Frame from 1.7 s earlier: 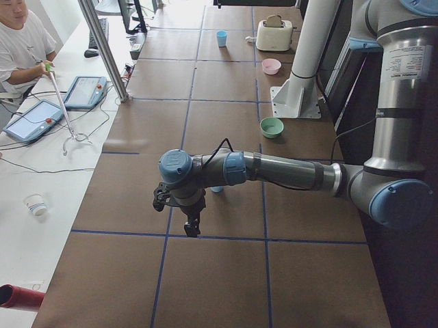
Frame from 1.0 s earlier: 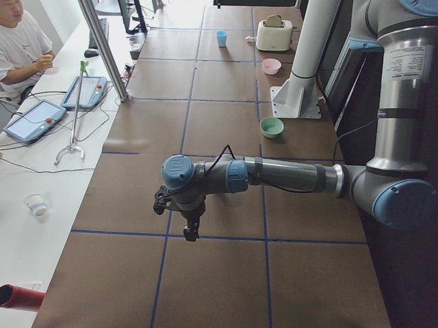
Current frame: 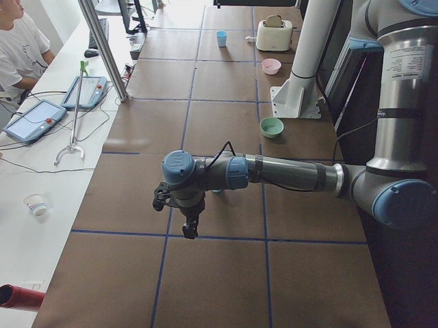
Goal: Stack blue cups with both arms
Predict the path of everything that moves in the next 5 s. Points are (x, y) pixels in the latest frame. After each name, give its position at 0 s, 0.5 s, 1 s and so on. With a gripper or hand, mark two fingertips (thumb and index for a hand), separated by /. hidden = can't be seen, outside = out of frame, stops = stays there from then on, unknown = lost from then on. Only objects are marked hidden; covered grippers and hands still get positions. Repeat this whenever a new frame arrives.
blue cup: (216, 182) (216, 182) (216, 182) (216, 182) (216, 182) (213, 173) (210, 162) (208, 146) (212, 111) (216, 94) (217, 95)
left gripper: (189, 238)/(192, 235) (191, 233)/(194, 229) (193, 227)/(196, 224) (200, 218)/(202, 214) (213, 204)/(214, 199) (212, 189)/(213, 185) (208, 174)/(209, 170) (206, 156)/(207, 153) (212, 118)/(212, 115) (216, 99)/(217, 96) (217, 100)/(218, 96)

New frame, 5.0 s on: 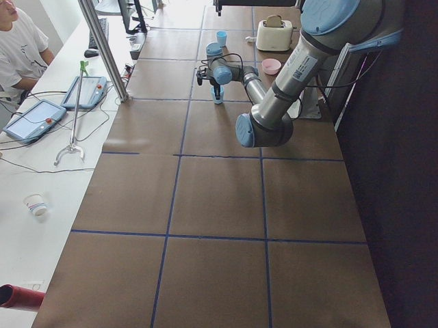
blue cup: (222, 39) (222, 39) (222, 39) (221, 39) (219, 39) (218, 41) (217, 49) (215, 56) (214, 61) hidden hidden
left gripper: (218, 100)/(218, 96) (214, 98)/(214, 95) (209, 97)/(210, 94) (206, 97)/(207, 94) (202, 98)/(204, 95) (200, 100)/(201, 97) (201, 105)/(202, 102) (201, 109)/(203, 107) stops
right gripper: (220, 16)/(220, 14) (219, 22)/(219, 20) (219, 28)/(219, 26) (219, 32)/(219, 30) (218, 34)/(218, 32) (217, 37)/(217, 35) (216, 45)/(216, 43) (215, 54)/(215, 51) (215, 61)/(215, 58) (217, 68)/(217, 65) (219, 75)/(219, 72)
hand on the right: outside outside outside (30, 24)/(23, 9) (30, 20)/(23, 6) (31, 16)/(23, 3) stops

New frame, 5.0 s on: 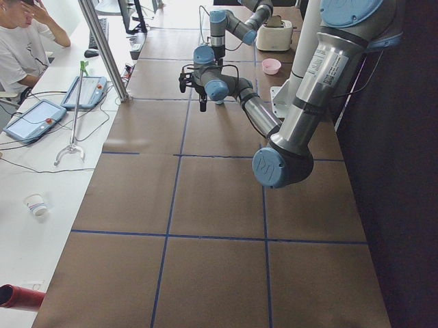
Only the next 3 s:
left gripper: (203, 112)/(204, 109) (196, 133)/(197, 130) (189, 158)/(191, 155) (182, 191)/(185, 187) (175, 224)/(179, 220) (177, 235)/(181, 231) (180, 241)/(184, 237)
right gripper: (219, 75)/(219, 72) (211, 57)/(211, 54) (206, 39)/(206, 37) (205, 23)/(205, 21) (204, 6)/(204, 5) (205, 3)/(205, 1) (206, 3)/(206, 1)

